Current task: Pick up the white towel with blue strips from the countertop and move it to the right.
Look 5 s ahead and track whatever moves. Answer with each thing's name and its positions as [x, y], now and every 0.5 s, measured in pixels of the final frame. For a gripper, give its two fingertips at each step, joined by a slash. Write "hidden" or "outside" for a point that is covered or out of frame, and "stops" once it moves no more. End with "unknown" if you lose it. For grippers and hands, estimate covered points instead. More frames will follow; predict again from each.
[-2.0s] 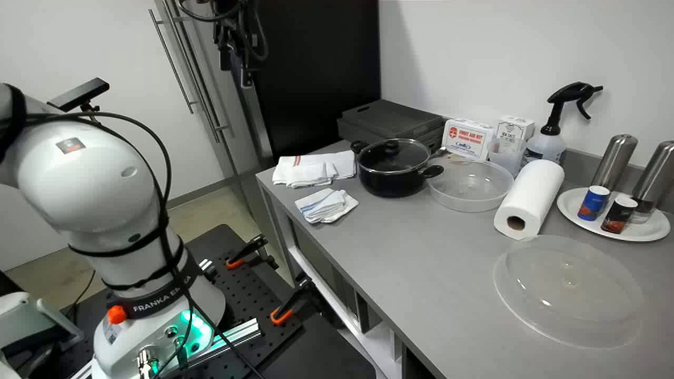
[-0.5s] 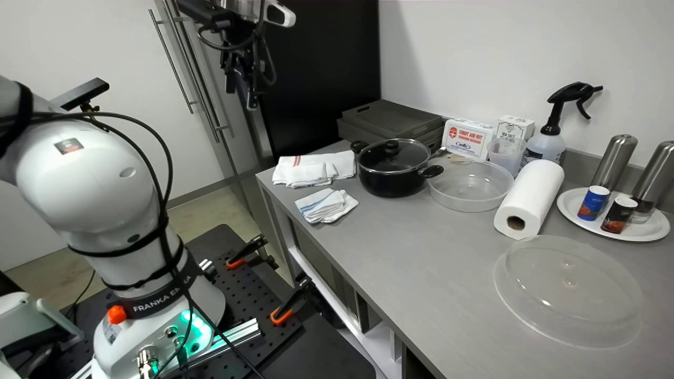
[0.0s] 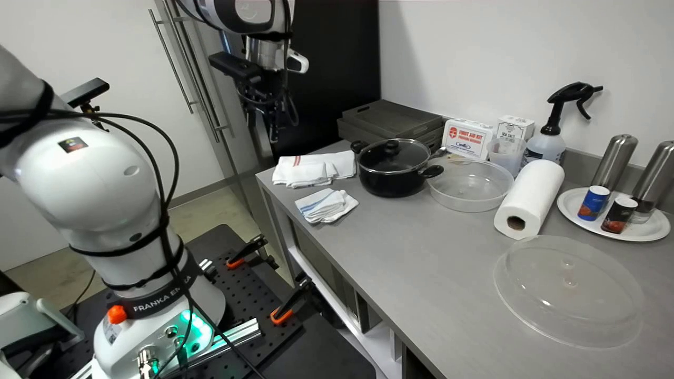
gripper: [274, 141]/[253, 127] [298, 159]/[277, 148] [314, 175]/[293, 168] [324, 178]/[302, 173] [339, 188]/[319, 181] [338, 196]/[319, 189] [335, 200]/[316, 192] [341, 203]/[323, 194] [336, 209]/[318, 199] [331, 213]/[313, 203] [337, 214]/[319, 203]

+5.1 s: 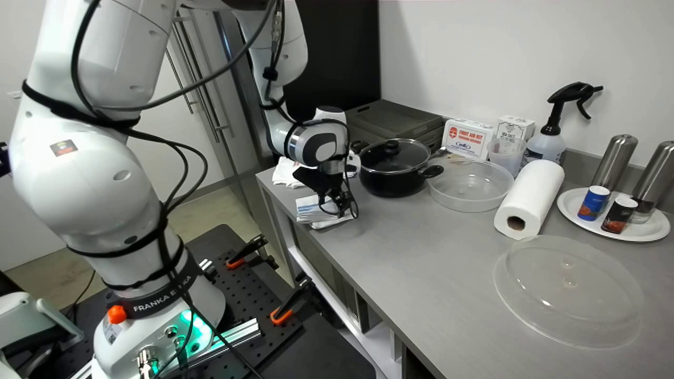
white towel with blue stripes: [323, 210] [335, 212] [342, 214] [348, 215] [342, 215] [340, 215] [353, 216] [367, 217] [381, 218] [400, 228] [414, 245]
gripper: [340, 215]/[322, 204] [352, 219]/[335, 206] [371, 223]/[356, 207] [371, 218]/[356, 202] [355, 214]/[339, 199] [356, 221]/[342, 207] [355, 220]/[349, 215] [369, 214]/[367, 212] [392, 213]/[390, 211] [409, 223]/[408, 220] [422, 243]/[421, 239]

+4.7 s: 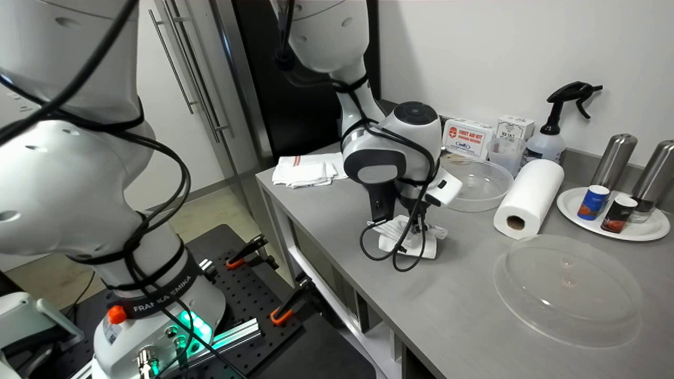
white towel with blue stripes: [409, 235] [419, 255] [422, 261] [424, 266] [425, 267] [427, 269] [428, 270] [430, 272] stops
gripper: [417, 231]/[416, 228] [425, 252]/[425, 249] [428, 263]/[428, 260] [427, 265]/[427, 261] [426, 268]/[427, 265] [429, 270]/[430, 267] stops

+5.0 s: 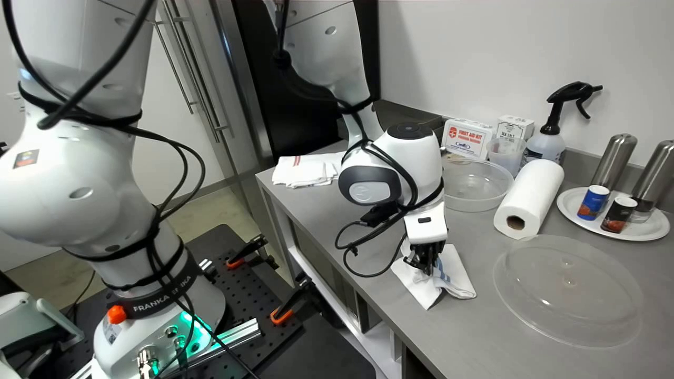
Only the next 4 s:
white towel with blue stripes: [432, 274] [432, 274] [436, 276] [456, 285] [473, 299] [489, 315] [500, 326] [504, 329] [507, 332]
clear plastic lid: [569, 290] [569, 290] [569, 290] [569, 290] [575, 291] [587, 294] [598, 297] [601, 297] [604, 298]
gripper: [430, 273]/[432, 270] [430, 273]/[432, 270] [434, 274]/[436, 271] [455, 284]/[458, 282] [463, 306]/[467, 304] [481, 326]/[485, 324] [493, 339]/[498, 337] [491, 344]/[508, 337] [483, 345]/[521, 332]

